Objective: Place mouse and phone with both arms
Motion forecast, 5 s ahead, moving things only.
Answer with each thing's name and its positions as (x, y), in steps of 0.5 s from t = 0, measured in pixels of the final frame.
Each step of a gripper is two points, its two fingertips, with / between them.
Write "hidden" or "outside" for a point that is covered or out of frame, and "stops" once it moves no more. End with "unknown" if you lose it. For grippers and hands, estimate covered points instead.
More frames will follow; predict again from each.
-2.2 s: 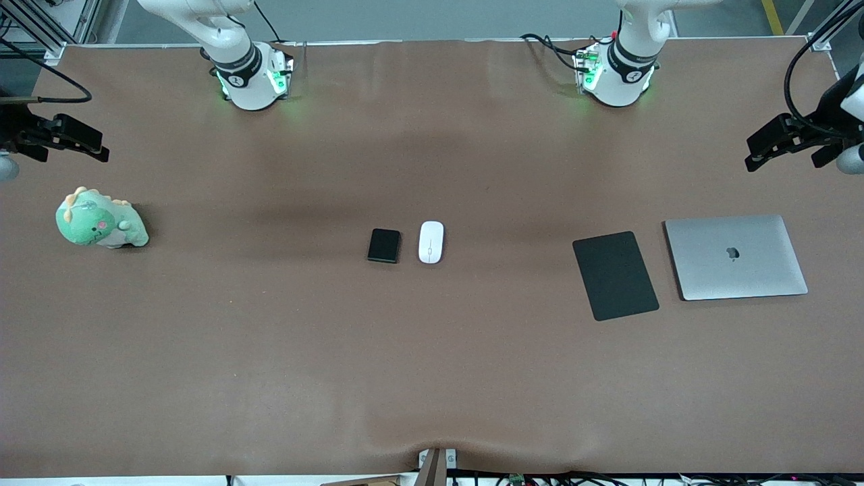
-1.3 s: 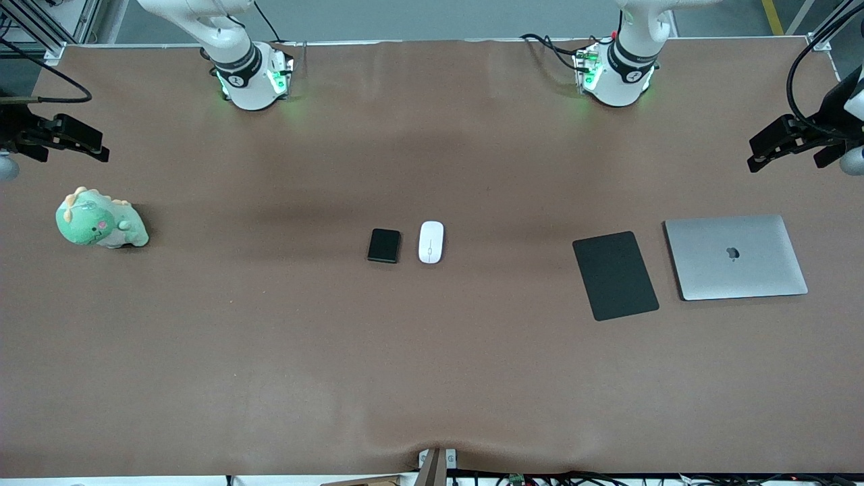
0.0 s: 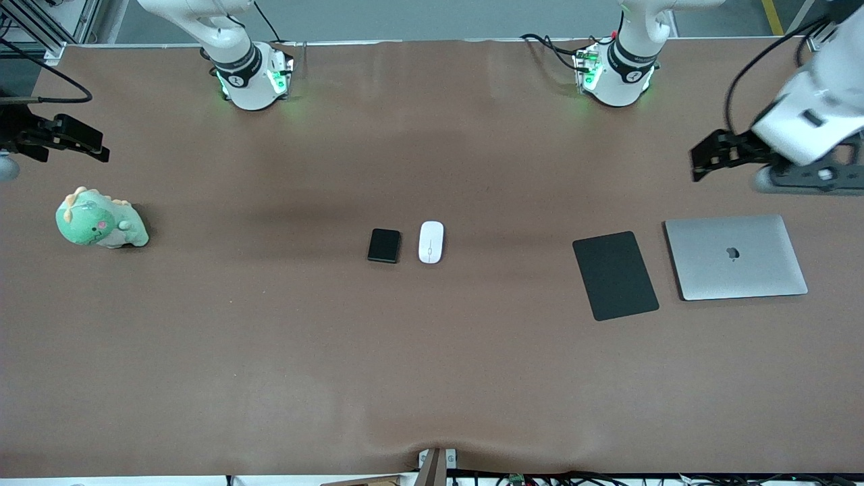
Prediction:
robot's left gripper: (697, 177)/(756, 179) (573, 209)/(624, 218) (478, 235)/(521, 241) (436, 236)/(473, 240) (418, 246)/(453, 249) (416, 249)/(449, 250) (414, 243)/(438, 245) (420, 245)/(441, 246) (452, 251)/(477, 249) (522, 263)/(547, 259) (582, 274)/(606, 268)
robot's right gripper: (50, 157)/(106, 157) (52, 158)/(108, 157) (73, 169)/(124, 167) (90, 186)/(139, 184) (81, 186)/(132, 185) (110, 188)/(162, 183) (137, 212)/(185, 207) (172, 214)/(217, 211) (195, 207)/(240, 207) (248, 211)/(293, 213) (295, 231)/(336, 232)

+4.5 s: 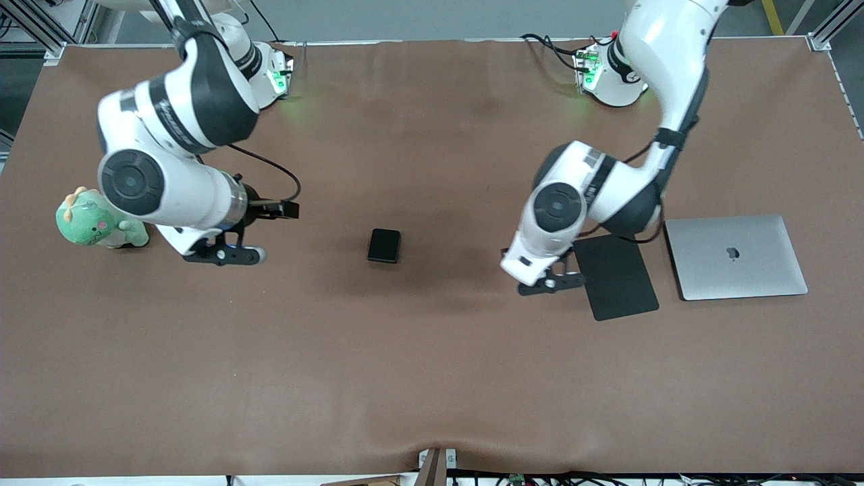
small black phone: (385, 246) (385, 246) (385, 246) (385, 246) (385, 246) (385, 246) (385, 246) (385, 246) (368, 246) (337, 247) (279, 238)
robot's left gripper: (522, 263)/(547, 259) (582, 274)/(606, 268) (603, 279)/(626, 273) (619, 282)/(641, 277) (613, 284)/(635, 279) (609, 284)/(631, 280) (603, 291)/(638, 286) (646, 282)/(692, 276) (698, 233)/(757, 228) (734, 179)/(802, 176) (756, 158)/(824, 156)
robot's right gripper: (248, 211)/(293, 213) (295, 231)/(336, 232) (333, 238)/(370, 240) (360, 249)/(395, 252) (363, 248)/(396, 253) (370, 243)/(402, 249) (376, 242)/(409, 247) (378, 240)/(410, 244) (373, 238)/(400, 242) (325, 239)/(354, 244) (267, 231)/(296, 235)

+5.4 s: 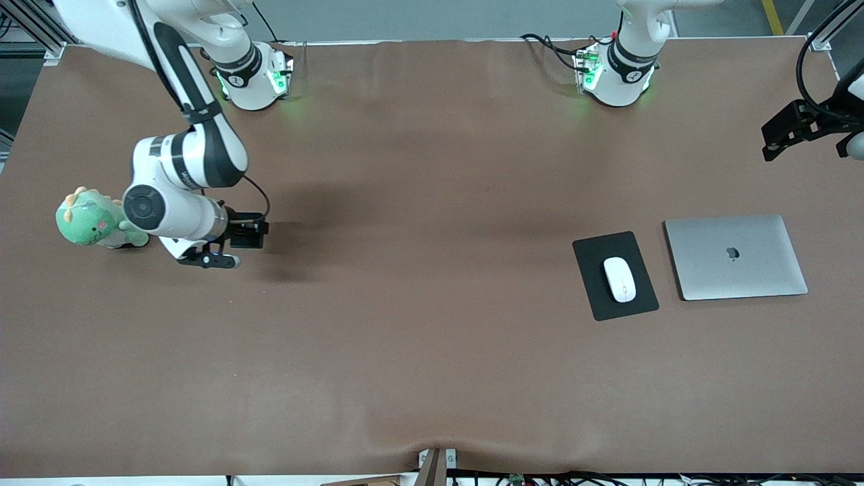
small black phone: (248, 232) (216, 228) (204, 227) stops
robot's left gripper: (767, 156)/(836, 152) (776, 158)/(844, 153) (773, 171)/(839, 165) (773, 173)/(839, 168) (773, 172)/(839, 166) (773, 172)/(840, 166) (773, 172)/(840, 166) (772, 171)/(838, 166) (771, 169)/(837, 164) stops
robot's right gripper: (234, 227)/(263, 229) (203, 226)/(231, 226) (190, 225)/(217, 223) (193, 224)/(219, 222) (180, 229)/(213, 225) (145, 233)/(178, 222) (102, 235)/(139, 222) (56, 224)/(99, 208) (34, 212)/(82, 197) (37, 176)/(89, 171) (56, 148)/(107, 150)

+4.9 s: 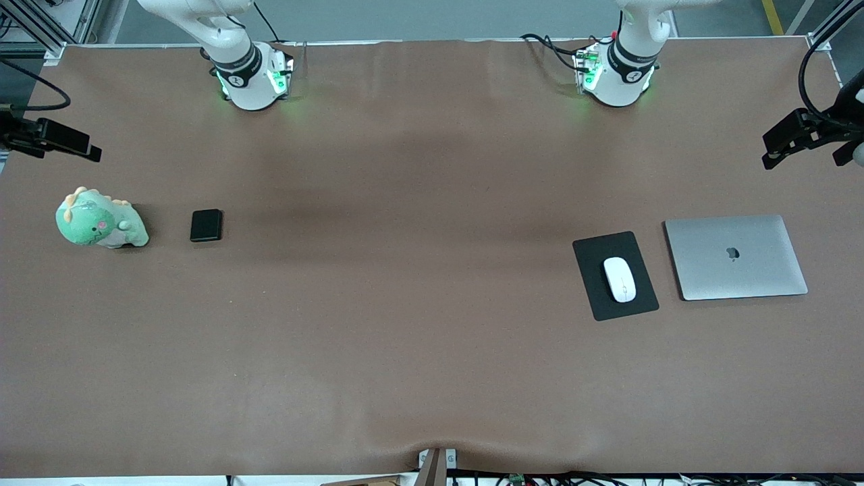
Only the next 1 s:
robot's right gripper: (47, 153)/(99, 156) (65, 137)/(115, 140) (53, 145)/(105, 150)

